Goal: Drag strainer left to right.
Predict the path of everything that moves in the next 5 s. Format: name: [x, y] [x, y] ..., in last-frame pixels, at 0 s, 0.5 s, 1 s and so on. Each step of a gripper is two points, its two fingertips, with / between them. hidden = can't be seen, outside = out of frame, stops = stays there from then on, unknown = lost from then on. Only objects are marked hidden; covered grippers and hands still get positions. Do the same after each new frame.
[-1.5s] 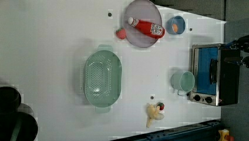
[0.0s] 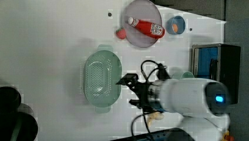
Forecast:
green oval strainer: [102, 79] [103, 79] [104, 79] [106, 80] [115, 77] [130, 77] [143, 76] [156, 76] [164, 76] [168, 76] [168, 76]
robot gripper: [116, 83]/[129, 102] [114, 79]/[123, 97] [112, 75]/[118, 93] [111, 71]/[114, 89] [121, 69]/[123, 87] [135, 68]/[136, 85] [146, 68]/[147, 85] [158, 68]/[159, 84] [166, 69]/[167, 84] [171, 70]/[173, 85] [188, 66]/[195, 84]

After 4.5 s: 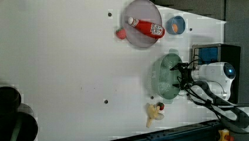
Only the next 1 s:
robot gripper: [170, 70]/[172, 85] [187, 66]/[194, 84] [217, 73]/[224, 92]

